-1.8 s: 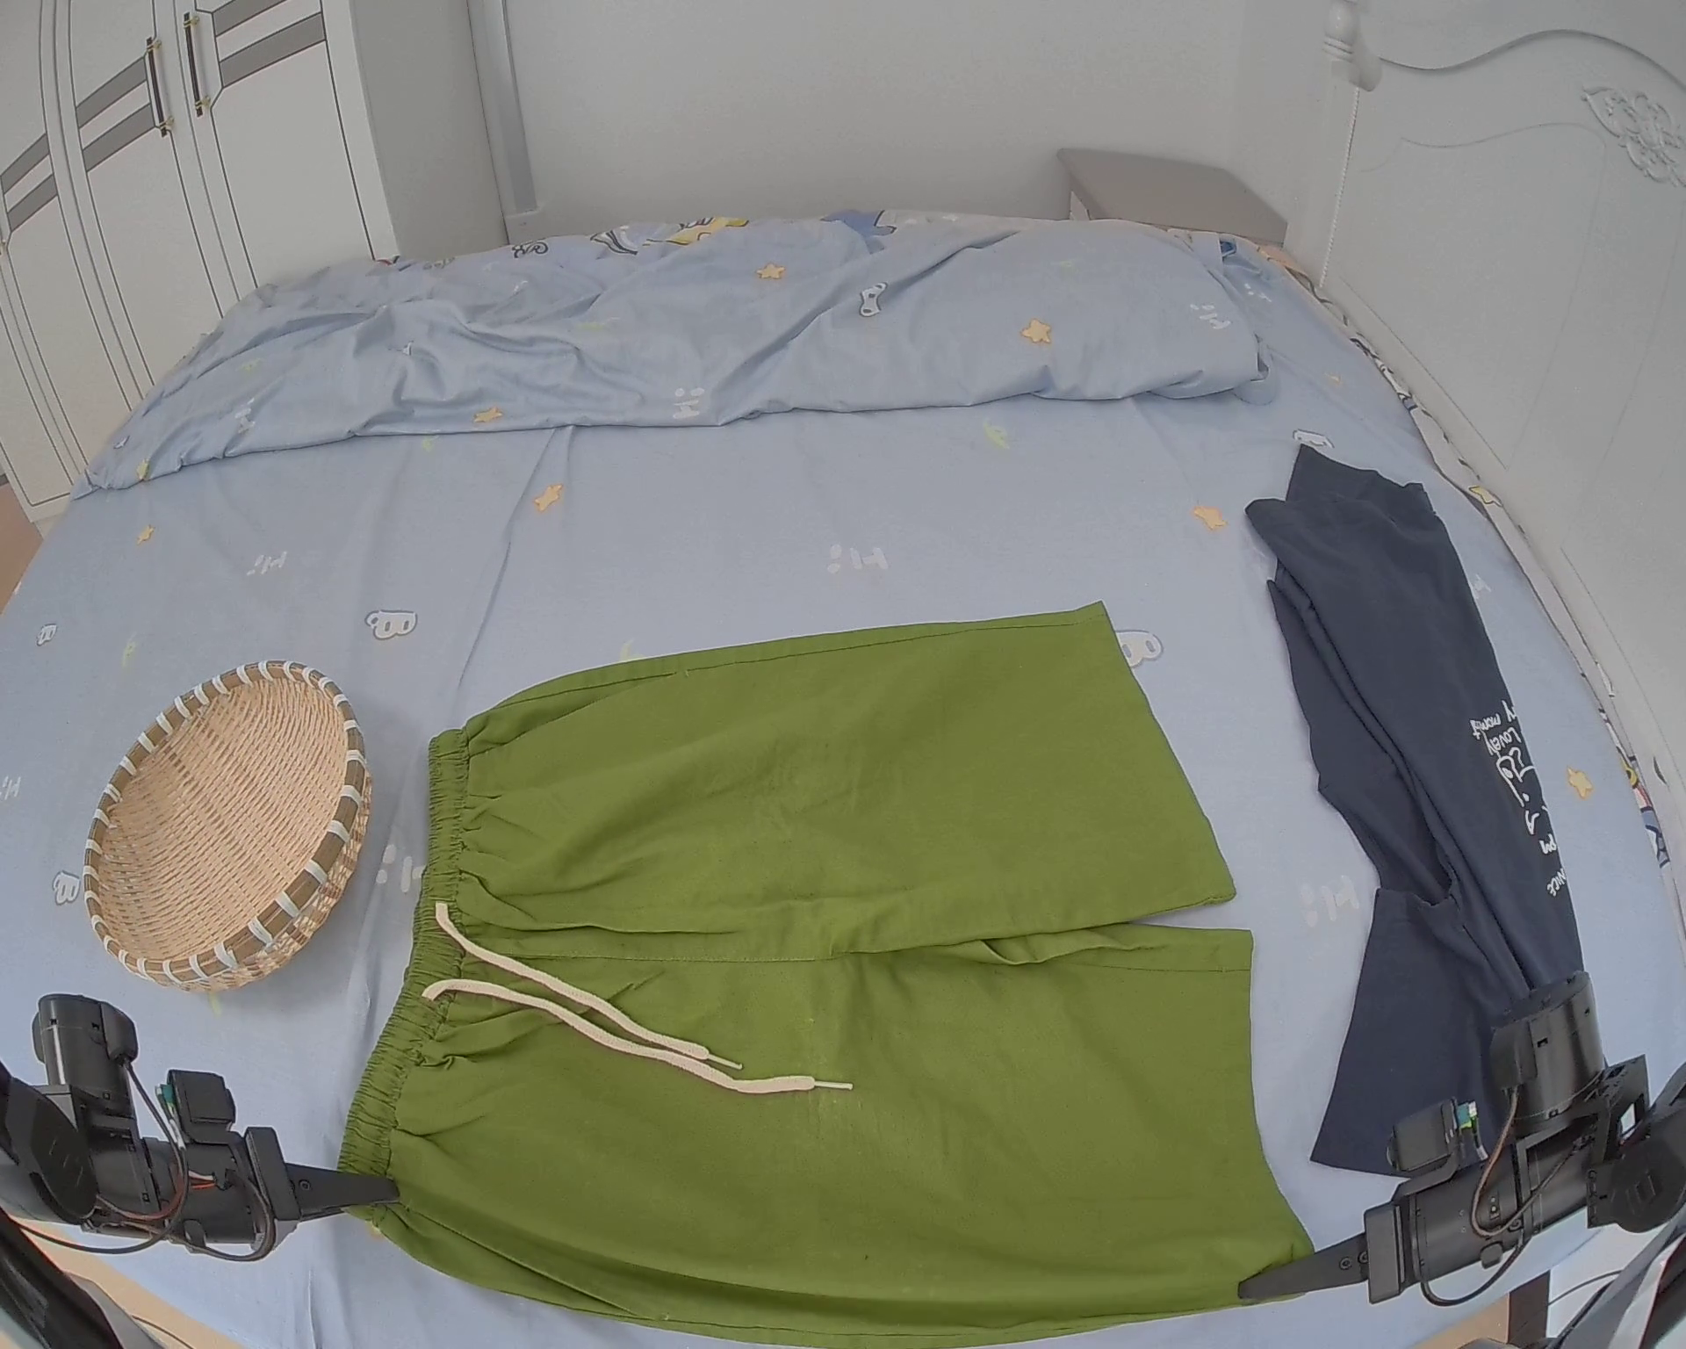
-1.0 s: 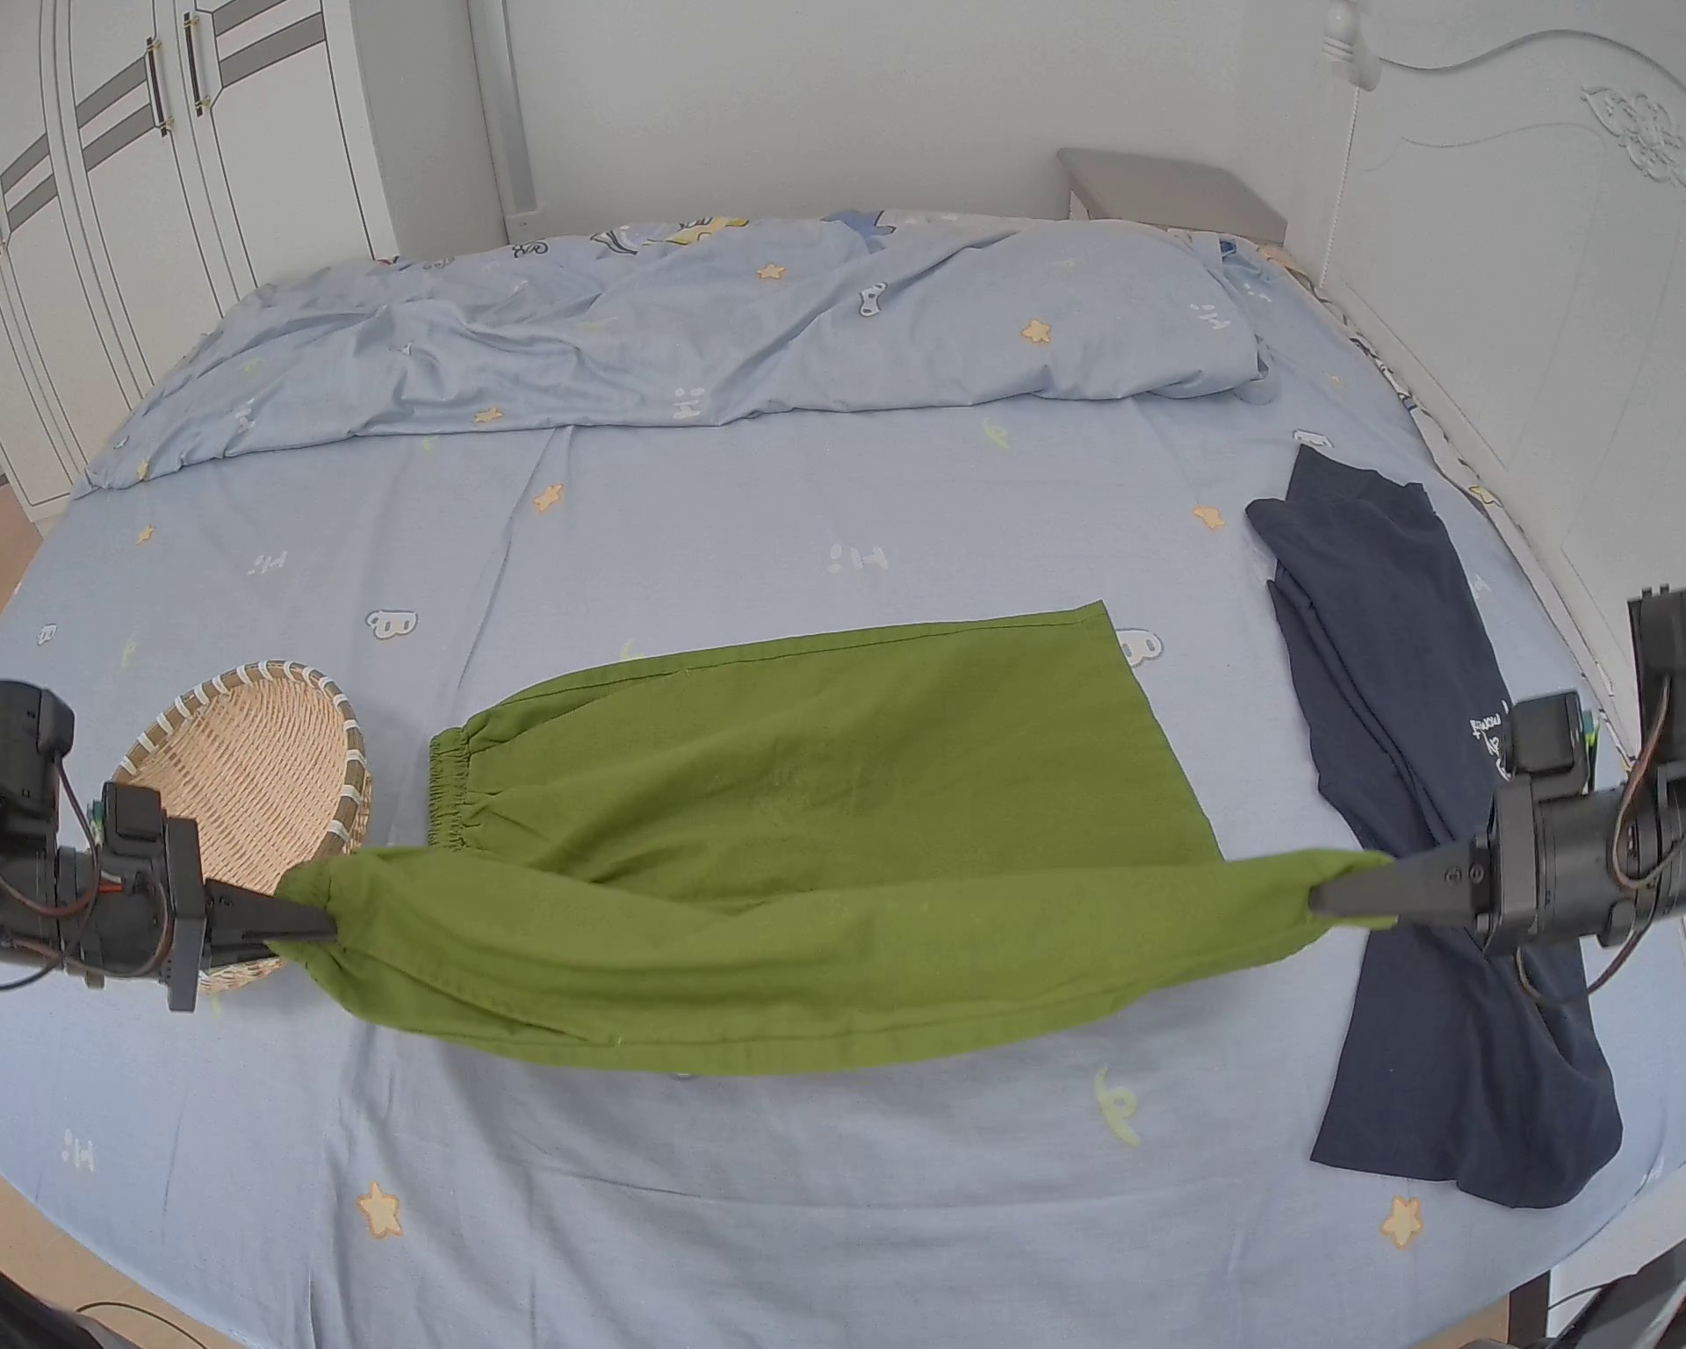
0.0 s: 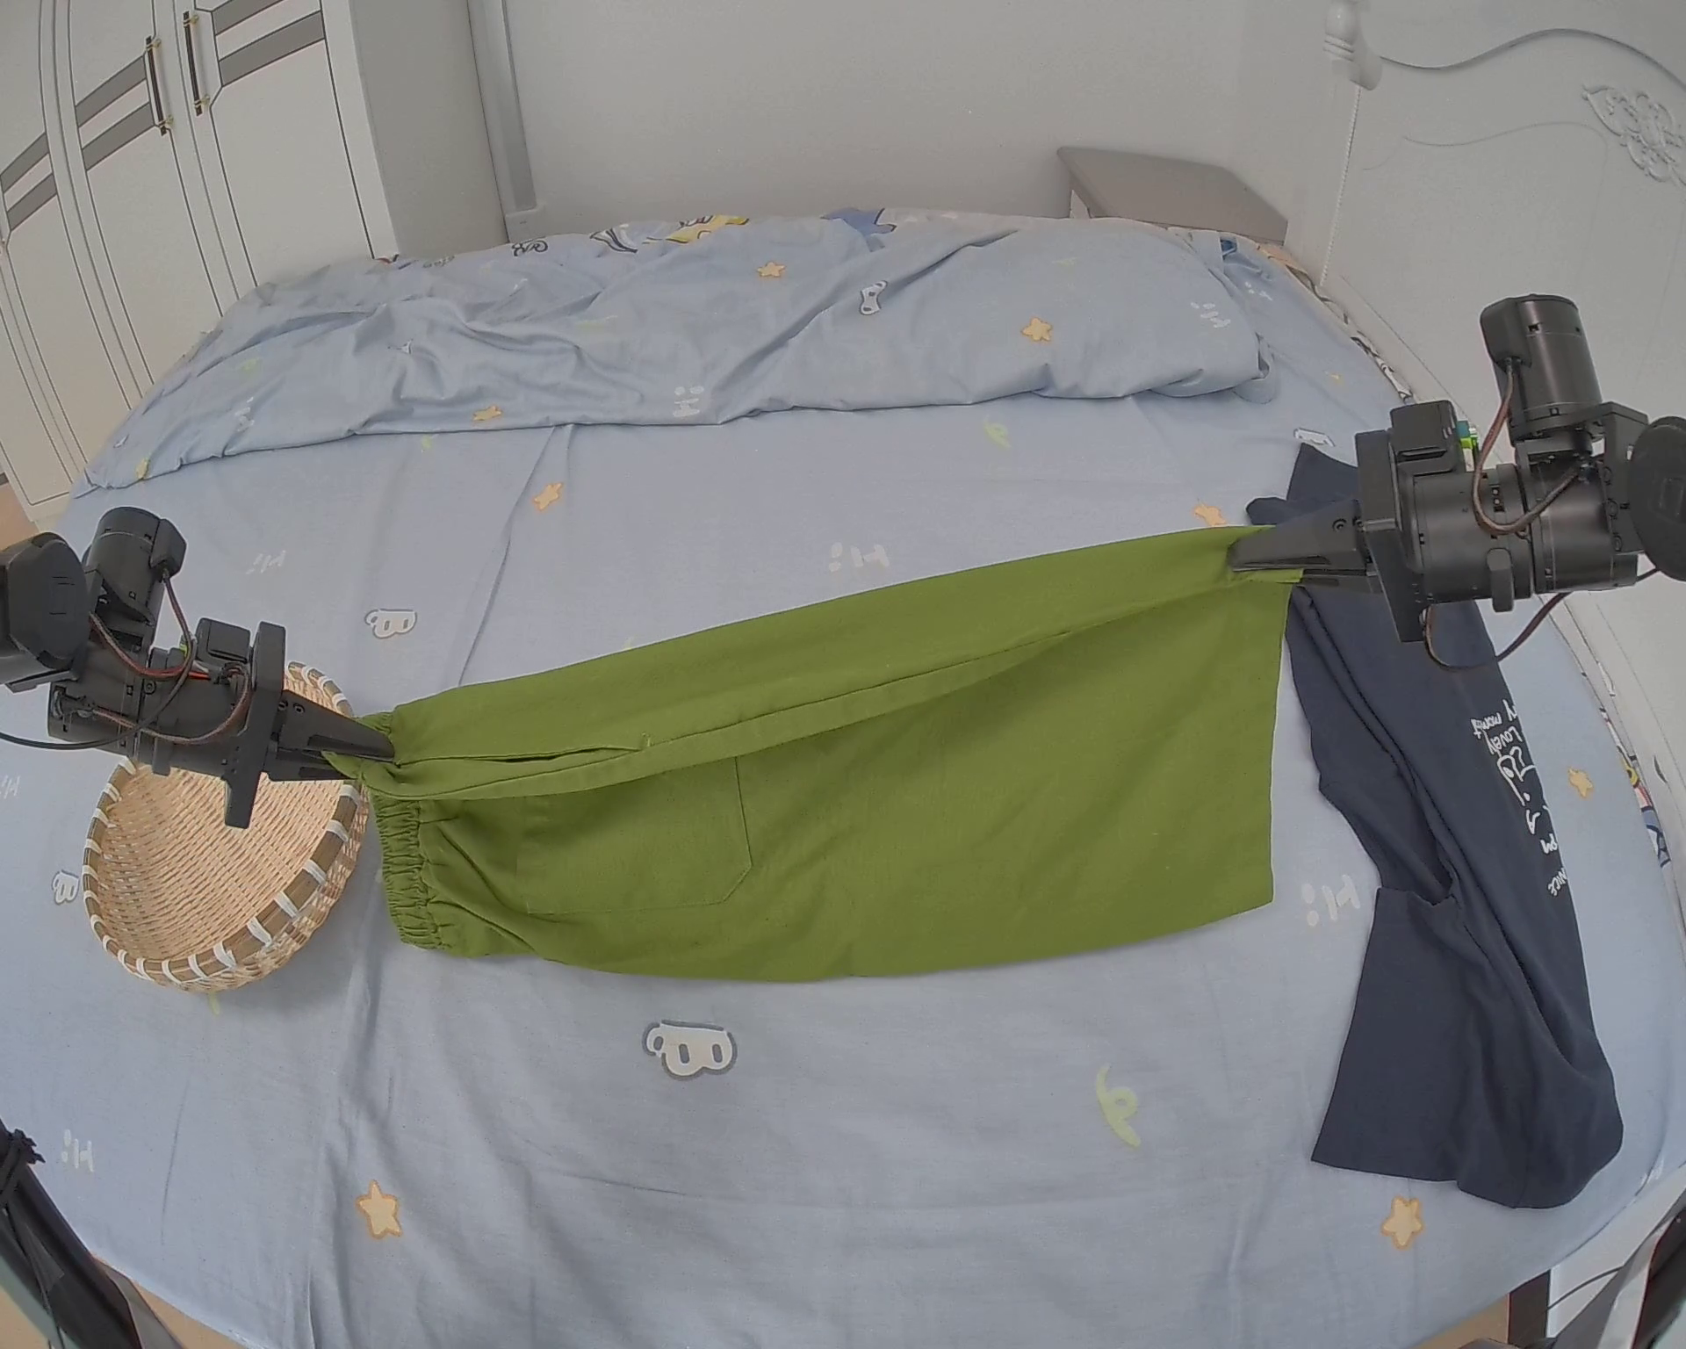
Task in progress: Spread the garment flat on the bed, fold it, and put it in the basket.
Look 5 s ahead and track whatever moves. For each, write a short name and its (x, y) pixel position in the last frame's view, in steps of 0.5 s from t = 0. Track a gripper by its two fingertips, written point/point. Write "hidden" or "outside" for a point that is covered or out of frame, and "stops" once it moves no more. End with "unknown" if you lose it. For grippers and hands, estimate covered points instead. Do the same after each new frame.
round wicker basket: (227, 825) (227, 825) (227, 825) (227, 825) (227, 825) (227, 825) (227, 825) (227, 825) (216, 823) (190, 818) (186, 821)
robot's left gripper: (374, 755)/(379, 743) (381, 746)/(386, 734) (384, 744)/(389, 733) (378, 769)/(405, 711) (400, 796)/(448, 695) (448, 722)/(499, 651) (457, 685)/(518, 612) (438, 716)/(497, 638) (397, 801)/(471, 751) (397, 828)/(478, 790) (423, 841)/(493, 789)
robot's right gripper: (1230, 559)/(1235, 567) (1191, 538)/(1197, 544) (1172, 562)/(1178, 567) (1142, 574)/(1165, 593) (1111, 607)/(1176, 657) (1166, 697)/(1225, 744) (1212, 695)/(1261, 737) (1226, 690)/(1273, 730) stops

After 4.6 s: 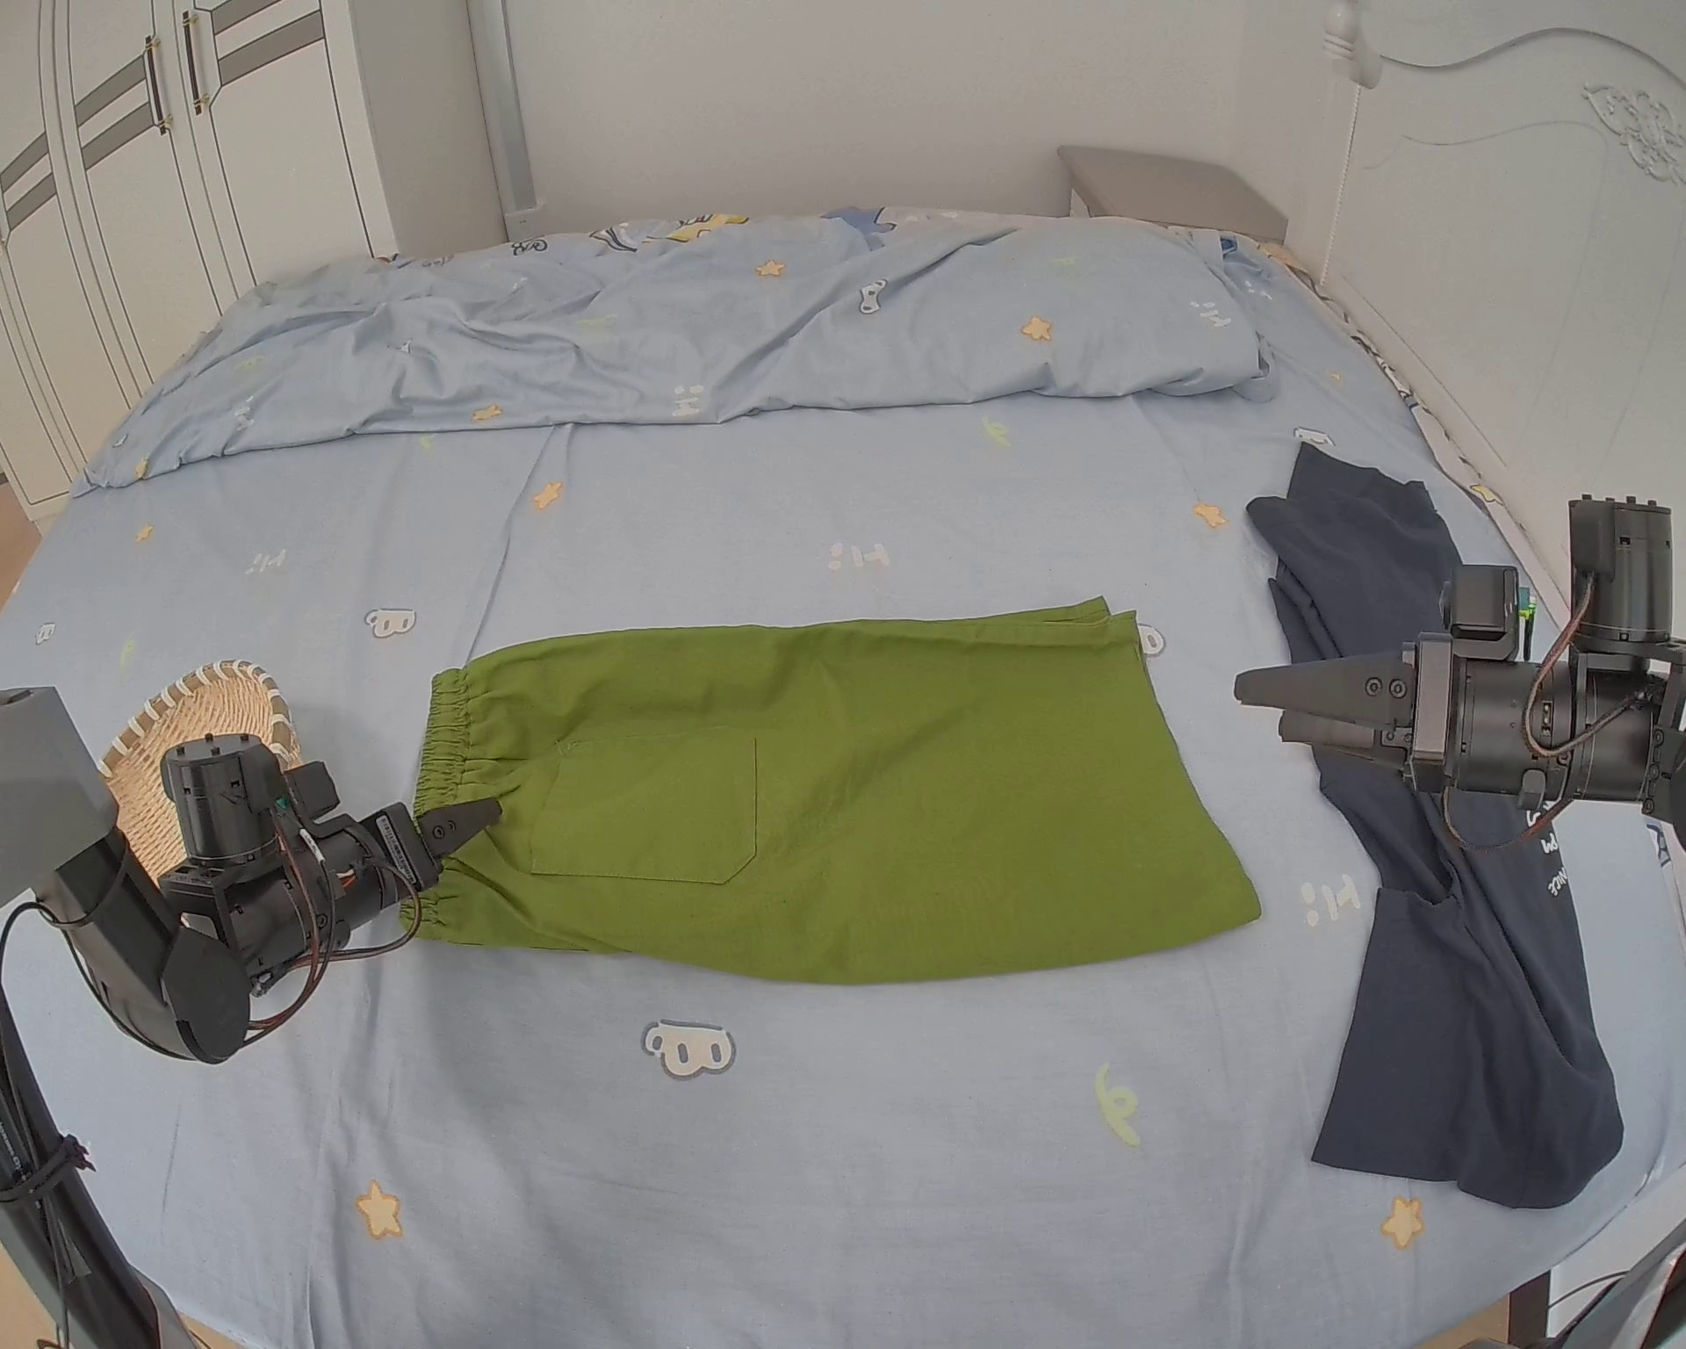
green shorts: (830, 796) (830, 796) (829, 794) (828, 792) (825, 790) (820, 788) (819, 788) (825, 795) (842, 861) (854, 1015) (832, 1126)
robot's left gripper: (404, 835)/(485, 798) (440, 840)/(501, 783) (455, 826)/(499, 770) (473, 806)/(481, 794) (457, 776)/(464, 763) (455, 772)/(463, 759) (455, 773)/(462, 759) (455, 772)/(463, 759) (447, 831)/(457, 817) (419, 998)/(430, 988) (409, 1118)/(421, 1111)
robot's right gripper: (1232, 692)/(1274, 727) (1230, 695)/(1272, 730) (1228, 696)/(1272, 732) (1218, 710)/(1268, 752) (1210, 797)/(1268, 829) (1149, 841)/(1209, 868) (1120, 850)/(1173, 878) (1154, 864)/(1159, 867) (1204, 881)/(1209, 884) (1251, 1127)/(1256, 1127) (1243, 1245)/(1250, 1241)

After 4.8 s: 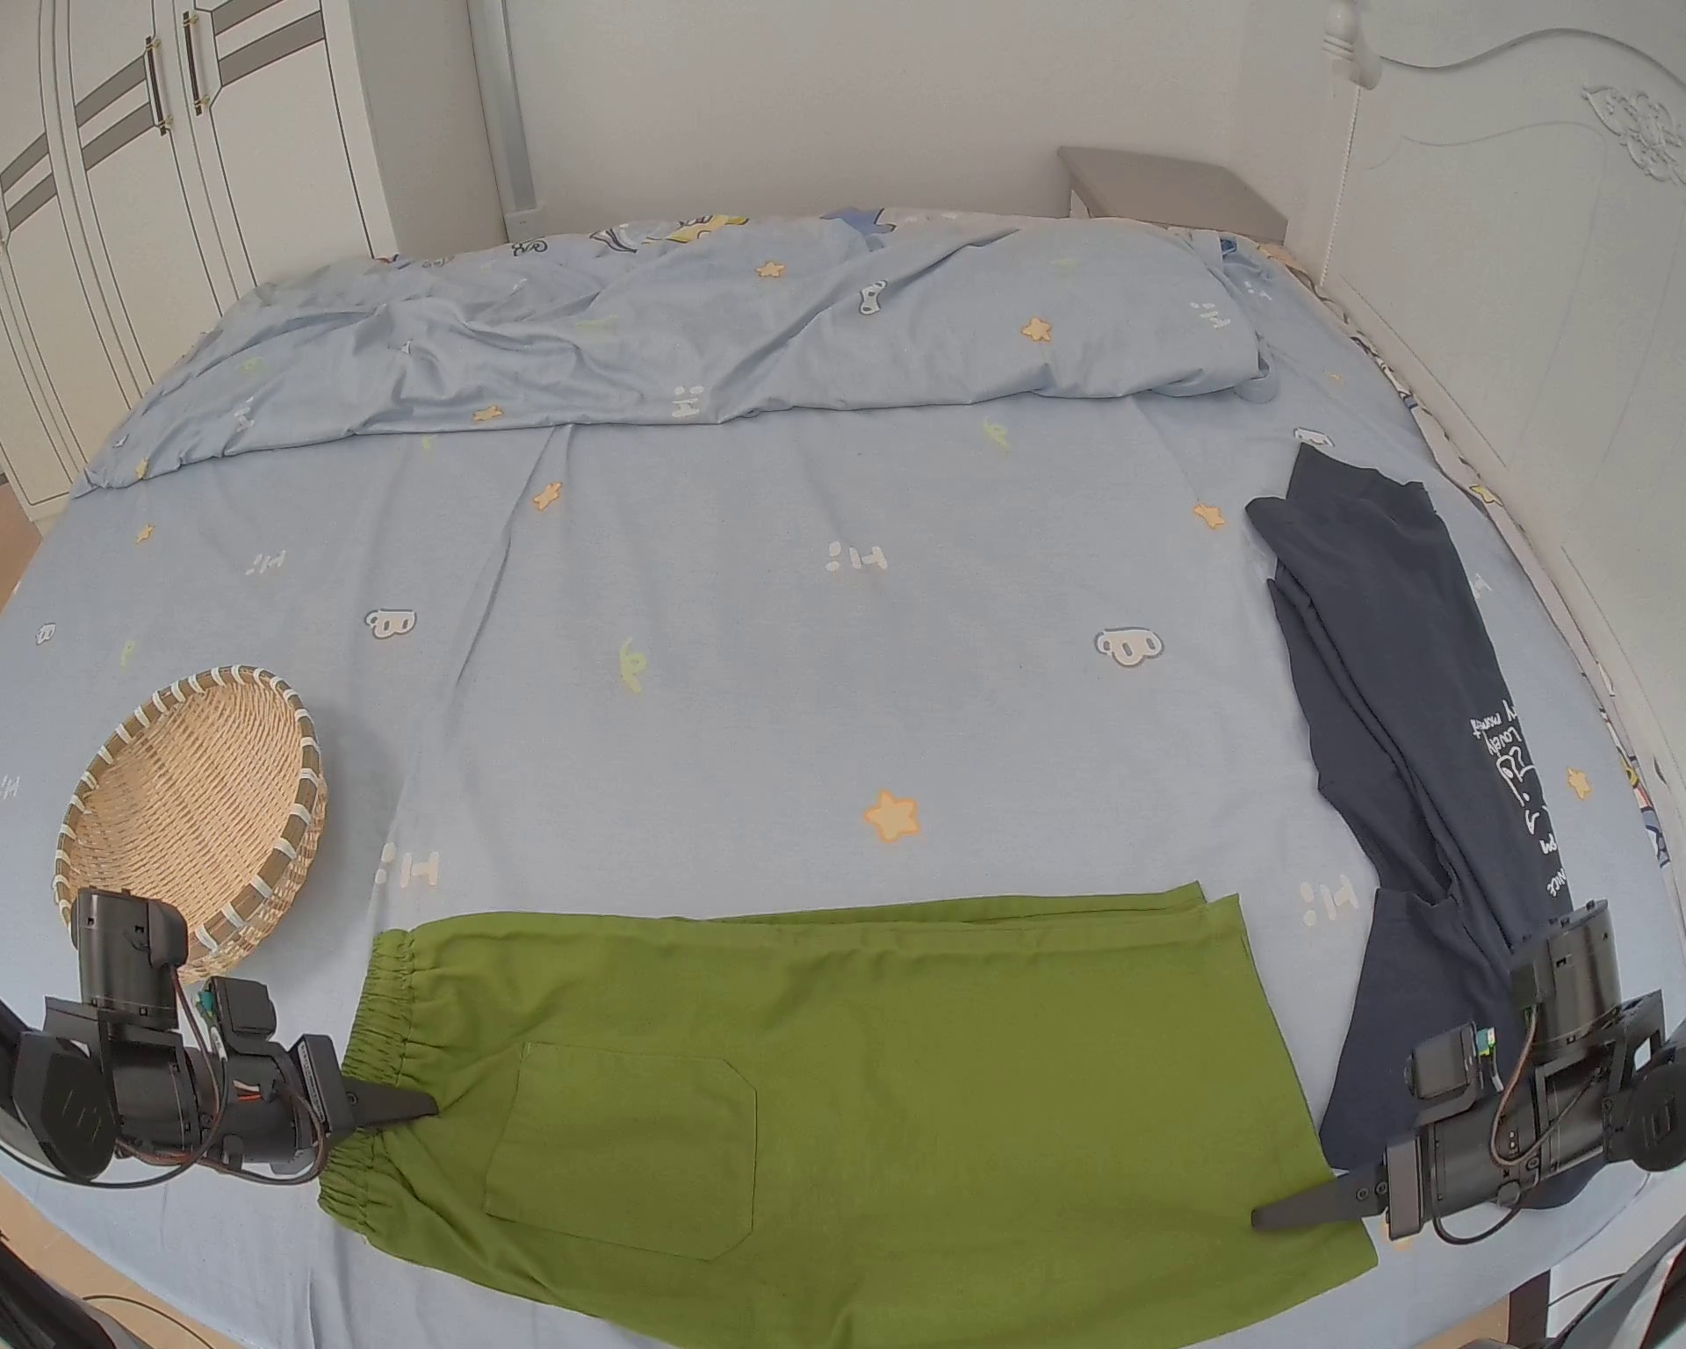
green shorts: (851, 1122) (803, 1131) (740, 1124) (722, 1113) (745, 1094) (809, 1089) (877, 1109) (909, 1125) stops
robot's left gripper: (411, 1102)/(423, 1094) (384, 1106)/(396, 1099) (294, 1053)/(306, 1047) (283, 1001)/(298, 996) (385, 962)/(406, 966) (633, 967)/(665, 972) (893, 1021)/(930, 1024) (931, 1049)/(1068, 1058) (919, 1013)/(1117, 987) (634, 1038)/(750, 1000) (611, 1095)/(712, 1084)
robot's right gripper: (1248, 1217)/(1252, 1215) (1213, 1241)/(1260, 1216) (1251, 1007)/(1304, 1015) (1298, 898)/(1345, 914) (1309, 878)/(1354, 896) (1307, 881)/(1352, 898) (1303, 891)/(1349, 907) (1302, 893)/(1348, 908) (1287, 909)/(1334, 921) (1123, 1140)/(1189, 1077) (969, 1342)/(1057, 1253)

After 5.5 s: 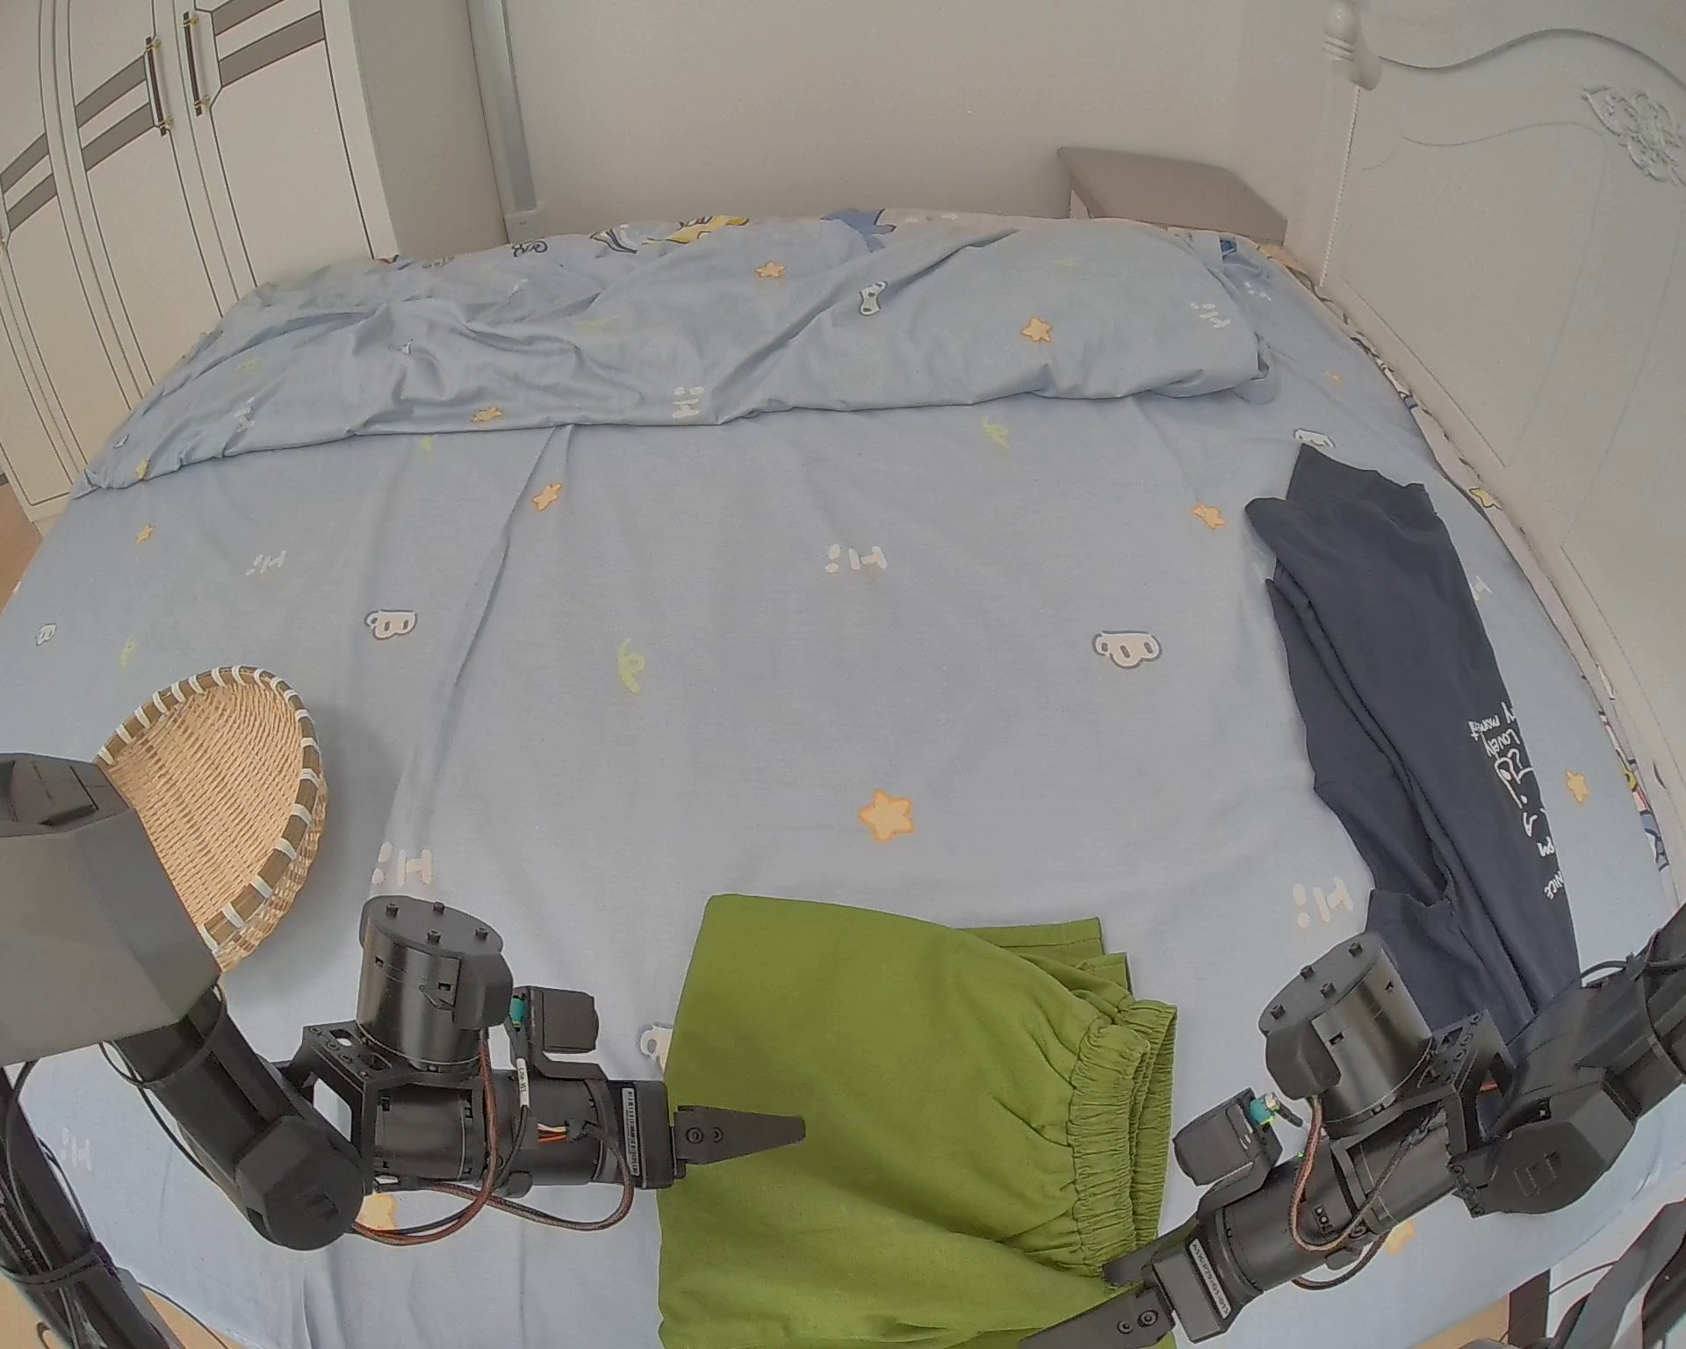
green shorts: (906, 1136) (909, 1137) (911, 1138) (892, 1138) (761, 1059) (614, 925) (576, 886) (572, 885) (572, 769) (477, 698) (452, 735)
round wicker basket: (192, 822) (192, 822) (192, 822) (192, 822) (192, 822) (208, 831) (270, 849) (363, 870) (395, 885) stops
robot's left gripper: (686, 1113)/(789, 1118) (735, 1104)/(832, 1106) (778, 1149)/(828, 1151) (769, 1153)/(778, 1153) (680, 1021)/(690, 1016) (544, 814)/(552, 807) (540, 784)/(548, 777) (553, 805)/(562, 799) (530, 646)/(539, 640) (415, 510)/(423, 504) (328, 711)/(335, 705)
robot's right gripper: (1017, 1347)/(1103, 1276) (1057, 1337)/(1133, 1270) (1080, 1294)/(1154, 1230) (1144, 1086)/(1213, 1055) (1201, 933)/(1259, 928) (1231, 883)/(1284, 888) (1235, 878)/(1286, 884) (1233, 882)/(1285, 887) (1232, 885)/(1284, 889) stops

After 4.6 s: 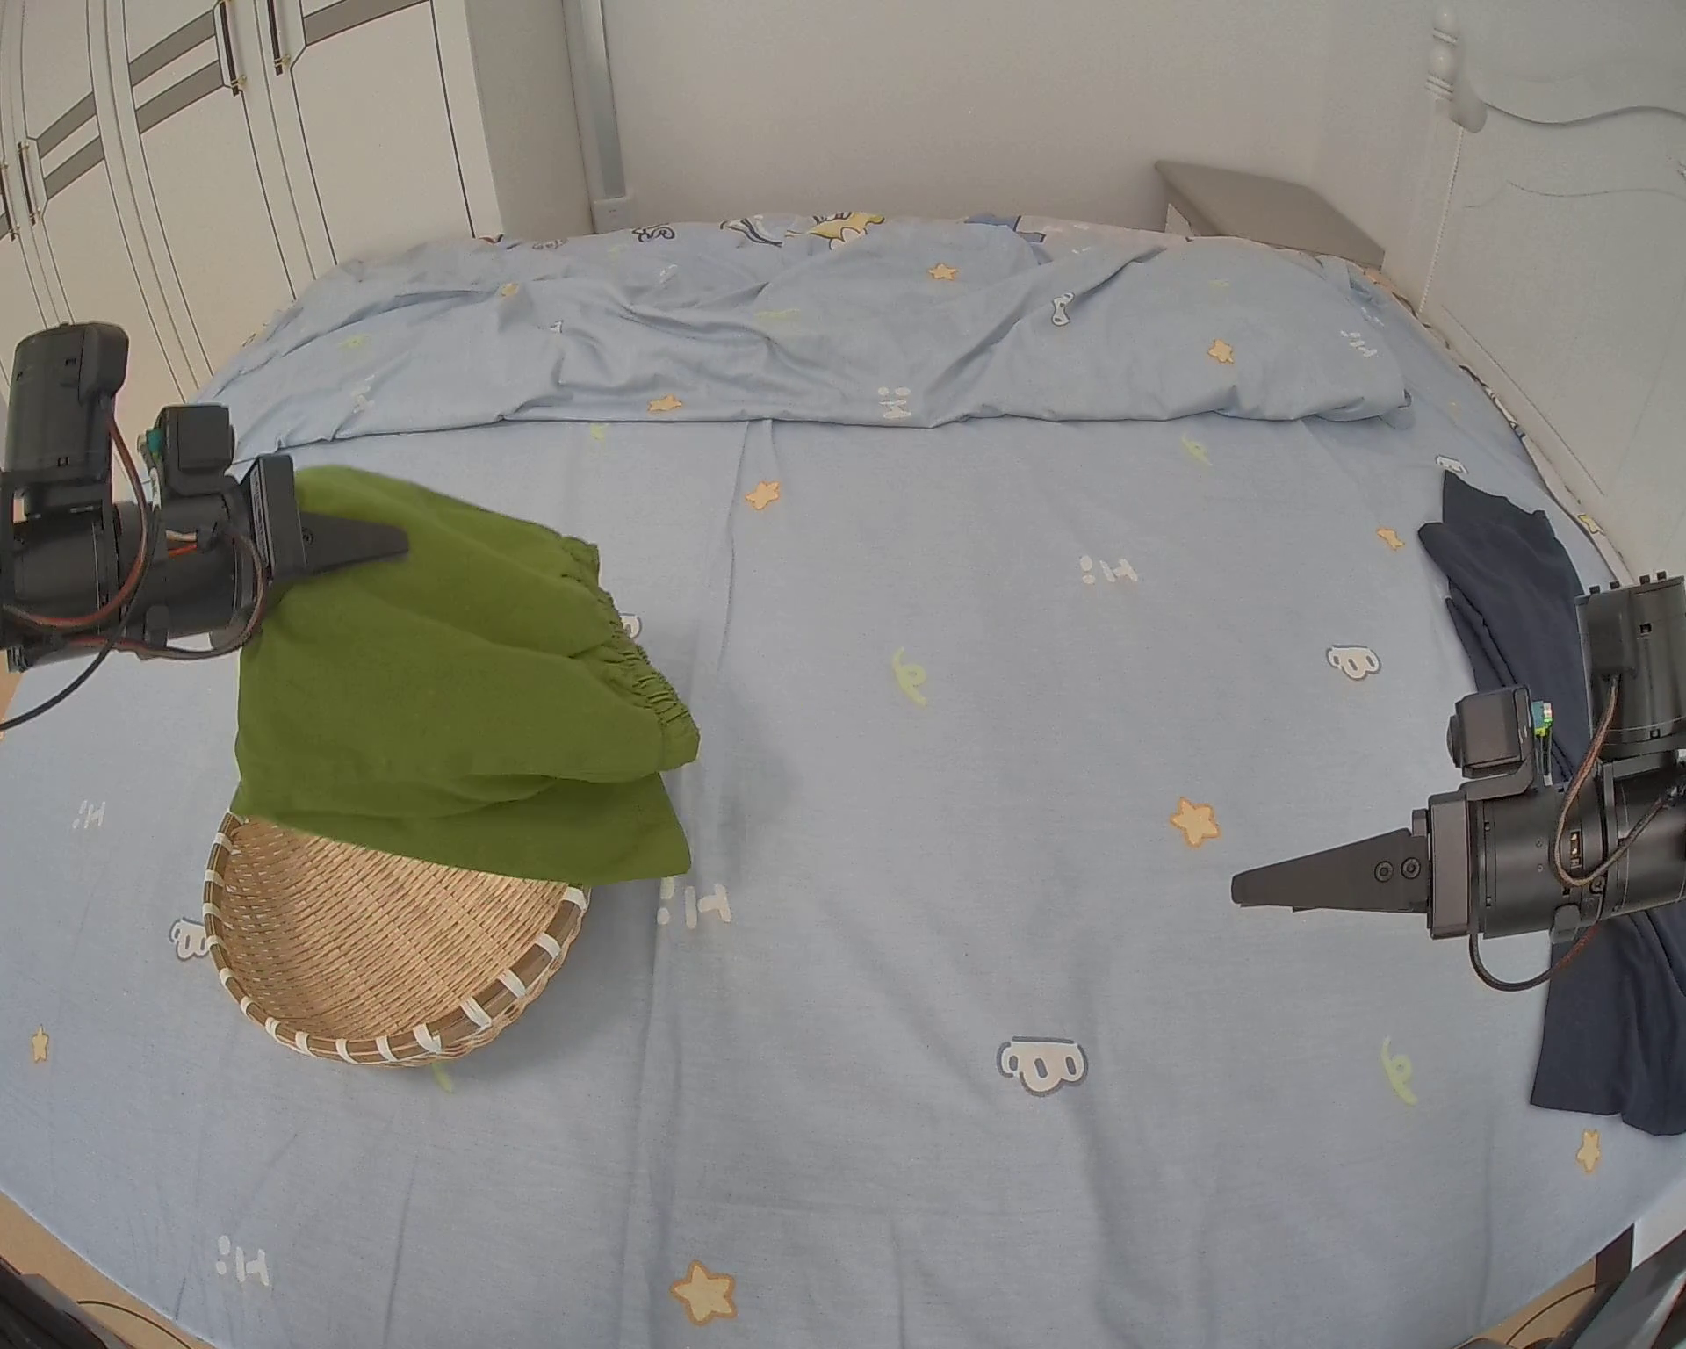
green shorts: (453, 688) (452, 746) (451, 805) (456, 819) stops
robot's left gripper: (388, 537)/(396, 531) (323, 748)/(330, 742) (336, 846)/(345, 841) (369, 888)/(385, 882) (281, 873)/(389, 833) (192, 821)/(315, 772) (52, 993)/(150, 947) (30, 1147)/(80, 1105) (88, 1132)/(203, 1205) (92, 1140)/(204, 1206) (80, 1132)/(200, 1202)
robot's right gripper: (1230, 893)/(1283, 894) (1231, 899)/(1282, 898) (1234, 902)/(1284, 900) (1231, 907)/(1282, 903) (1231, 908)/(1282, 904) (1302, 944)/(1349, 916) (1448, 1159)/(1488, 1073) (1502, 1267)/(1543, 1157) (1553, 1192)/(1633, 1086) (1597, 1114)/outside (1579, 1123)/(1670, 1076)

